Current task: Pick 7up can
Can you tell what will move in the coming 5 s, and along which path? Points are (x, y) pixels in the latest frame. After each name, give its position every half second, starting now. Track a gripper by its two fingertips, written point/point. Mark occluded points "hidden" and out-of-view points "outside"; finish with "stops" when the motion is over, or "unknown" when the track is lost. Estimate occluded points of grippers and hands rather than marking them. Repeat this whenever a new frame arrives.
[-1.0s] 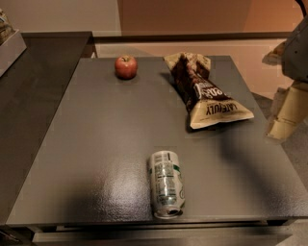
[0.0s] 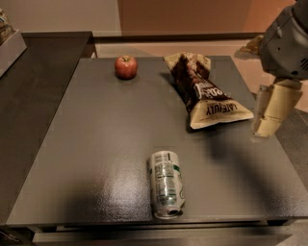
robot gripper: (235, 56)/(257, 140) (204, 63)/(243, 150) (173, 70)/(229, 160) (151, 90)/(224, 170) (128, 110)/(219, 180) (116, 137)/(215, 189) (111, 159)/(213, 197) (117, 168)/(210, 201) (126, 176)/(203, 202) (133, 175)/(193, 196) (141, 174)/(183, 190)

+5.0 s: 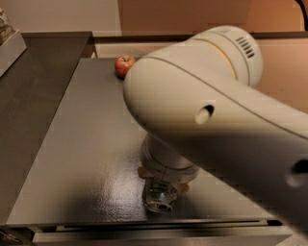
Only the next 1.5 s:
silver and green 7up can: (163, 181) (156, 158) (149, 131) (146, 113)
robot gripper: (141, 174)/(183, 190) (134, 148)/(174, 171) (129, 120)/(166, 148) (127, 102)/(162, 132)

